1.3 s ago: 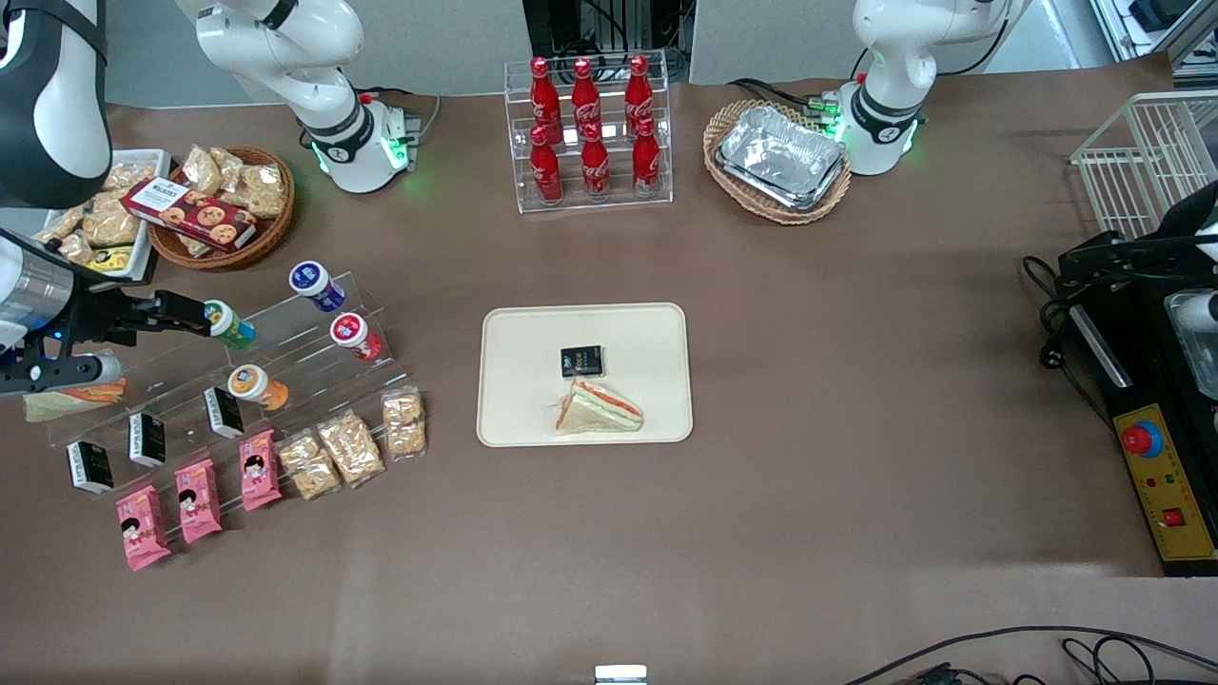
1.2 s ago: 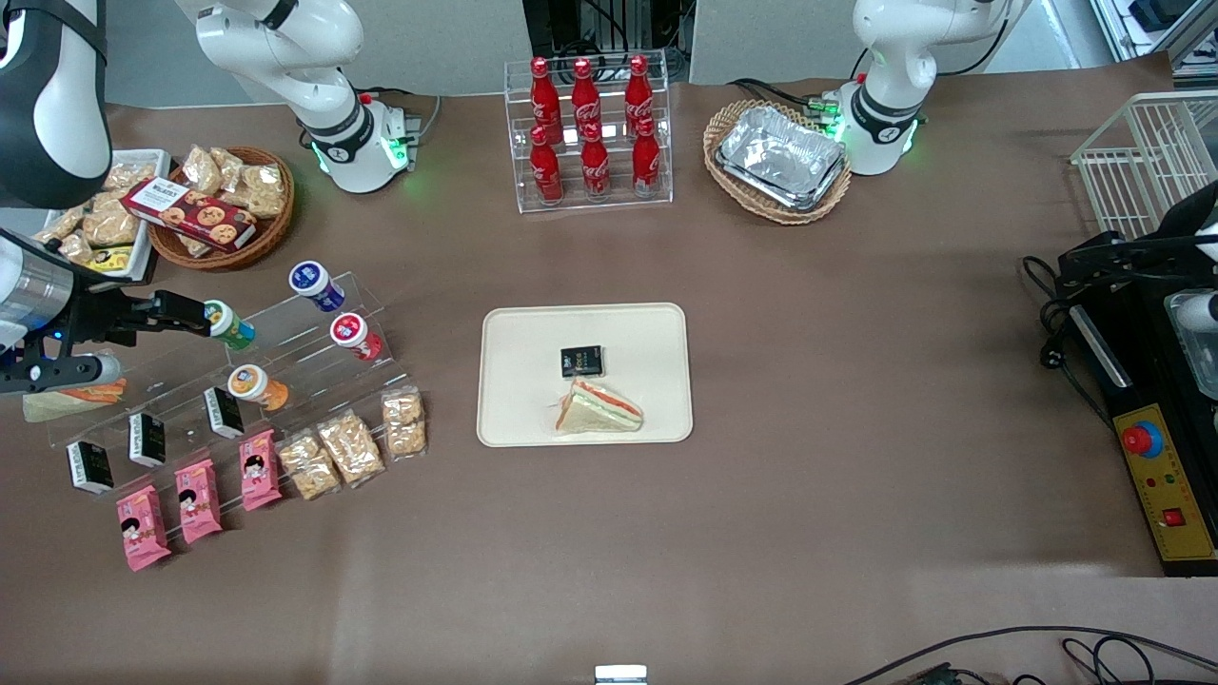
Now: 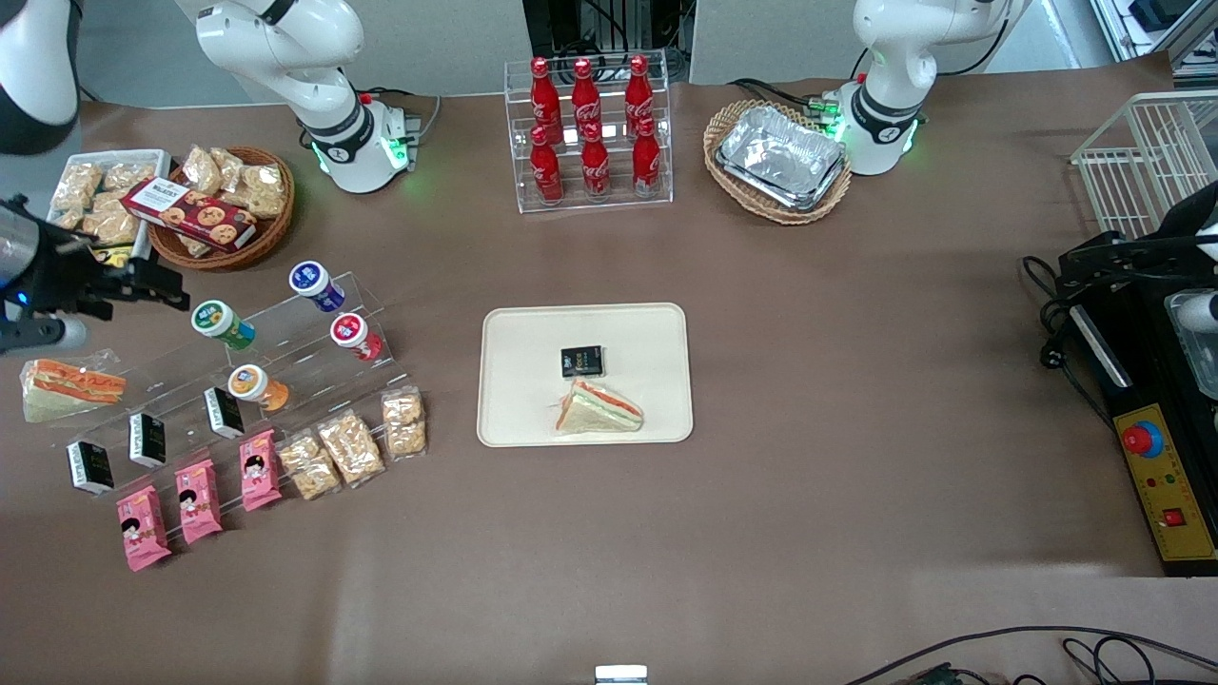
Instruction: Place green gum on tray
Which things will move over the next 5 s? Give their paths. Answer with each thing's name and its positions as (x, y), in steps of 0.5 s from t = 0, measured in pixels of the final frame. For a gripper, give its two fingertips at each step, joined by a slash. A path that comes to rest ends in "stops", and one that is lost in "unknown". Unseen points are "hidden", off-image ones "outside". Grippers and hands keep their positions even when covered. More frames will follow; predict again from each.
green gum bottle with white lid: (223, 323) (223, 323) (223, 323) (223, 323) (223, 323) (200, 319) (189, 303) (233, 285) (348, 288) (457, 318) (502, 345)
gripper: (116, 312)/(186, 302) (107, 292)/(173, 278) (160, 308)/(218, 290) (168, 322)/(223, 304) (188, 330)/(236, 315) (191, 330)/(224, 319) (137, 301)/(174, 287) (202, 279)/(241, 267) (321, 277)/(359, 270) (442, 310)/(477, 307) (491, 340)/(522, 338)

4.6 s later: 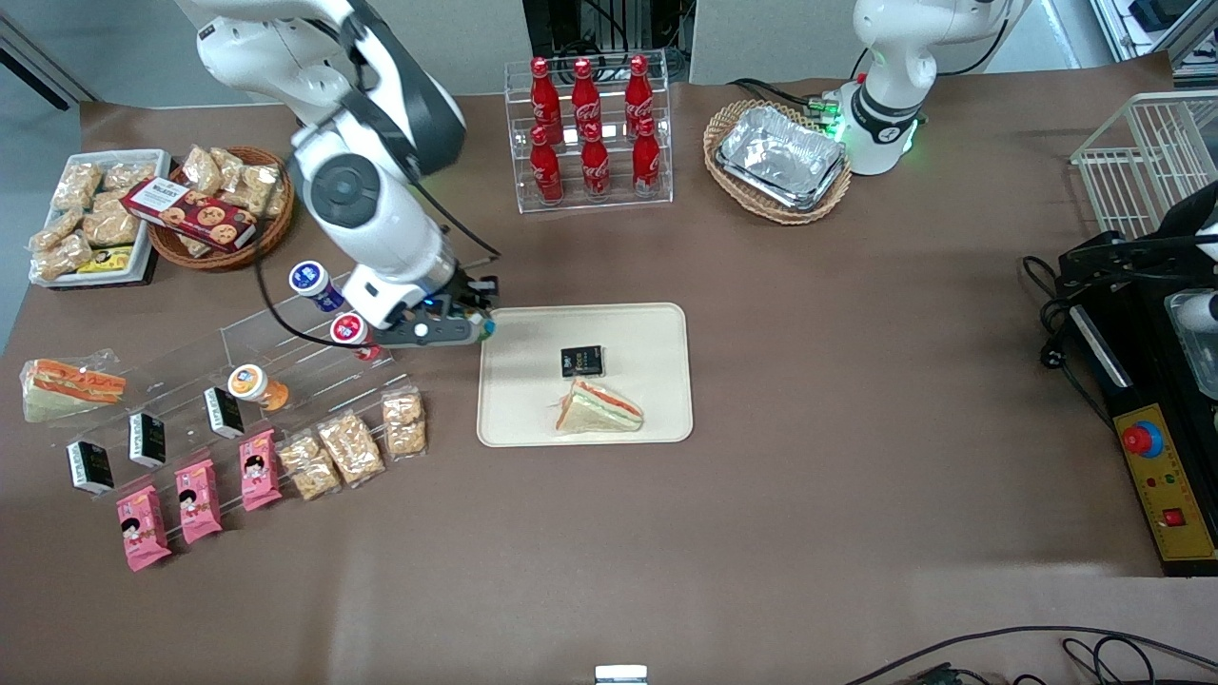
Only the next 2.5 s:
green gum bottle with white lid: (472, 323) (506, 348) (495, 353) stops
gripper: (452, 315)/(488, 312) (493, 343)/(525, 341) (493, 349)/(524, 349) (483, 347)/(531, 349) (432, 363)/(484, 366) (290, 343)/(349, 339)

